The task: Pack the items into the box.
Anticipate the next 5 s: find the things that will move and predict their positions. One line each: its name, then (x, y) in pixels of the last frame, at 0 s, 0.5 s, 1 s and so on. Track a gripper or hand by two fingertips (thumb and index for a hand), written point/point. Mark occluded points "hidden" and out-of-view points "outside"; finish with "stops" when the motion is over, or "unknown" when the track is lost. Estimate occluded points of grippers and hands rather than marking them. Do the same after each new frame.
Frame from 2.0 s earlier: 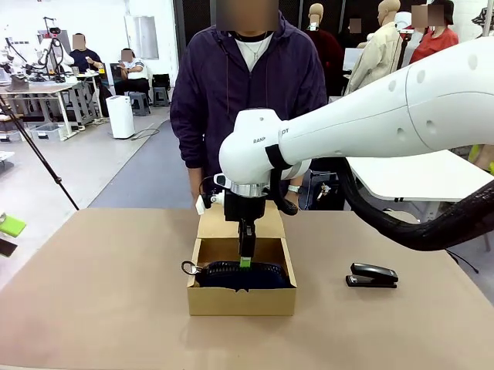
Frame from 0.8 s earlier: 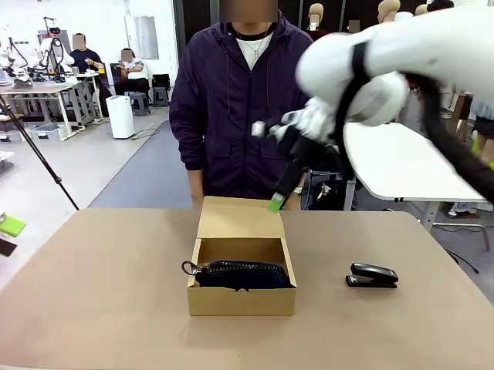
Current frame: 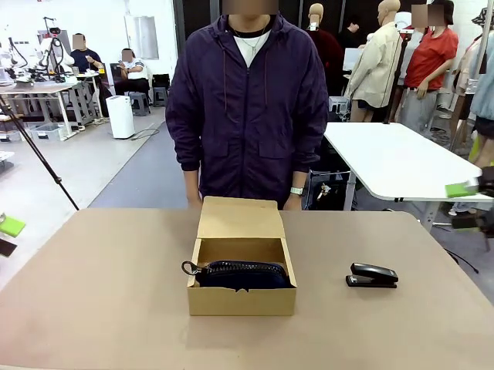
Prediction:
hand on the left: (202, 215)/(198, 224) (201, 212)/(196, 222) (201, 211)/(195, 221) (201, 211)/(194, 220) (178, 211)/(172, 221) (180, 212)/(174, 222) (183, 214)/(178, 224) (194, 214)/(189, 224) (205, 215)/(200, 224) (210, 215)/(205, 224) (205, 215)/(200, 224)
hand on the right: (282, 213)/(288, 223) (282, 209)/(289, 218) (301, 194)/(312, 206) (328, 222)/(354, 239) (329, 227)/(356, 244) (327, 227)/(352, 244) (320, 218)/(338, 234) (312, 217)/(325, 230) (304, 216)/(312, 227) (296, 215)/(301, 225) (289, 215)/(294, 225)
robot's right gripper: (447, 222)/(442, 190) (457, 223)/(451, 191) (457, 223)/(452, 191) (458, 223)/(452, 191) (458, 223)/(452, 191) (424, 248)/(403, 227) (427, 255)/(393, 262) (433, 256)/(399, 267) (407, 255)/(385, 268) (371, 248)/(375, 272) (364, 239)/(376, 266)

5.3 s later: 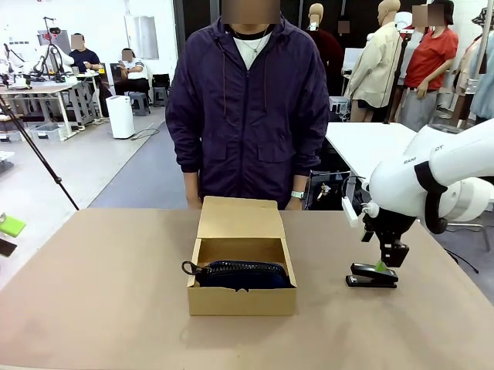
black stapler: (372, 276) (372, 276) (372, 276) (372, 276) (373, 277) (387, 258) (405, 234) (404, 233) (316, 218) (253, 224) (242, 234)
robot's right gripper: (365, 244)/(378, 271) (365, 268)/(378, 292) (366, 274)/(379, 297) (367, 278)/(374, 293) (367, 280)/(372, 289) (375, 269)/(379, 278) (403, 232)/(408, 241) (400, 237)/(404, 245) (312, 219)/(312, 226) (247, 224)/(247, 231) (233, 256)/(232, 263)

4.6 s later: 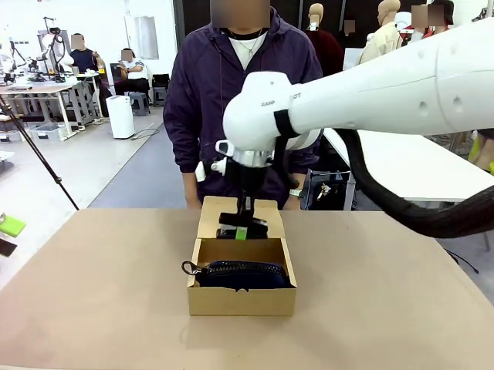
black stapler: (242, 227) (242, 236) (242, 246) (242, 256) (241, 259) hidden hidden hidden hidden hidden hidden
hand on the left: (201, 214)/(197, 224) (201, 214)/(197, 224) (201, 214)/(197, 224) (201, 214)/(197, 224) (201, 214)/(197, 224) (201, 214)/(197, 224) (201, 214)/(197, 224) (201, 214)/(196, 224) (201, 213)/(196, 223) (201, 212)/(196, 222) (205, 121)/(207, 131)
hand on the right: (282, 213)/(287, 223) (282, 213)/(287, 223) (282, 213)/(287, 223) (282, 213)/(287, 223) (282, 213)/(287, 223) (282, 213)/(287, 223) (280, 213)/(286, 223) (278, 212)/(284, 223) (278, 211)/(284, 222) (278, 211)/(285, 221) (288, 132)/(295, 142)
robot's right gripper: (241, 231)/(241, 238) (233, 259)/(233, 267) (237, 259)/(239, 268) (239, 260)/(241, 272) (241, 253)/(244, 273) (250, 240)/(252, 260) (290, 208)/(290, 222) (365, 203)/(365, 197) (423, 234)/(422, 221) stops

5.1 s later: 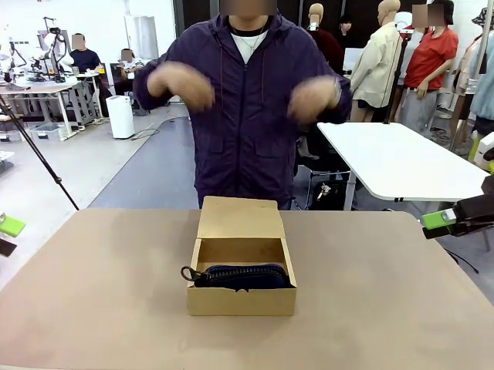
hand on the left: (205, 99)/(210, 108) (215, 45)/(201, 24) (225, 152)/(211, 153) (231, 215)/(218, 230) (230, 203)/(220, 218) (226, 173)/(225, 183) (205, 213)/(200, 222) stops
hand on the right: (290, 113)/(298, 122) (288, 48)/(304, 33) (262, 153)/(278, 159) (247, 215)/(261, 233) (249, 201)/(260, 218) (265, 169)/(265, 183) (293, 212)/(298, 222) (290, 214)/(296, 224) (287, 214)/(293, 224) stops
robot's left gripper: (21, 232)/(14, 250) (21, 232)/(14, 250) (21, 232)/(14, 250) (26, 231)/(17, 248) (97, 230)/(74, 239) (108, 231)/(86, 240) (136, 201)/(118, 215) (173, 212)/(160, 226) (193, 205)/(183, 219) (192, 207)/(181, 220) (203, 212)/(198, 228)
robot's right gripper: (423, 235)/(422, 222) (423, 235)/(422, 222) (423, 235)/(422, 222) (420, 236)/(418, 223) (371, 238)/(356, 236) (361, 242)/(345, 239) (339, 234)/(325, 230) (299, 224)/(290, 216) (287, 226)/(279, 214) (288, 227)/(280, 215) (280, 227)/(276, 208)

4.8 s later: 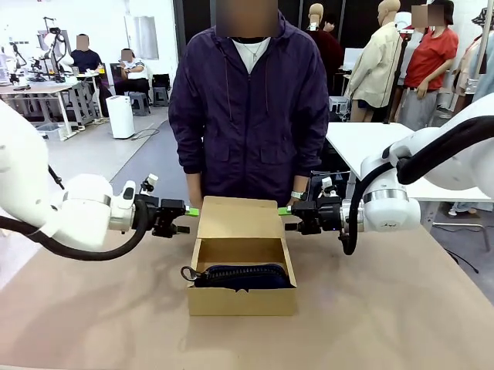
cardboard box with hinged lid: (242, 258) (242, 258) (242, 258) (242, 256) (242, 251) (241, 244) (241, 241) (240, 242) (240, 243) (240, 244) (241, 252)
robot's left gripper: (199, 215)/(191, 230) (207, 207)/(206, 224) (213, 209)/(213, 223) (216, 214)/(216, 219) (217, 214)/(217, 215) (216, 207)/(216, 208) (213, 204)/(213, 205) (213, 215)/(213, 214) (213, 213)/(213, 213) (212, 209)/(213, 208) (214, 221)/(215, 219)
robot's right gripper: (284, 228)/(278, 212) (272, 227)/(270, 206) (269, 229)/(267, 211) (268, 223)/(267, 216) (267, 218)/(267, 214) (270, 212)/(270, 209) (272, 213)/(273, 211) (272, 211)/(273, 211) (271, 212)/(272, 211) (270, 203)/(271, 204) (270, 212)/(273, 215)

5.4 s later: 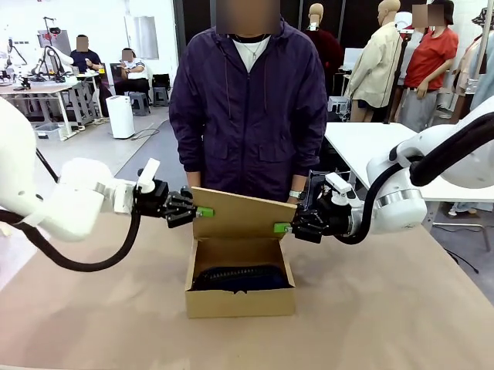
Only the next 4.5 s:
cardboard box with hinged lid: (241, 255) (238, 258) (237, 264) (236, 278) stops
robot's left gripper: (214, 216)/(215, 213) (214, 214)/(216, 209) (207, 232)/(216, 213) (185, 250)/(198, 223) (129, 224)/(139, 206) (164, 208)/(170, 194) (195, 239)/(203, 224) (202, 268)/(213, 249) (203, 273)/(213, 254) (198, 263)/(206, 245)
robot's right gripper: (271, 223)/(274, 227) (267, 231)/(270, 239) (268, 224)/(276, 243) (288, 217)/(297, 241) (338, 204)/(344, 224) (317, 186)/(315, 195) (268, 215)/(272, 229) (258, 241)/(266, 261) (257, 254)/(264, 277) (269, 238)/(273, 258)

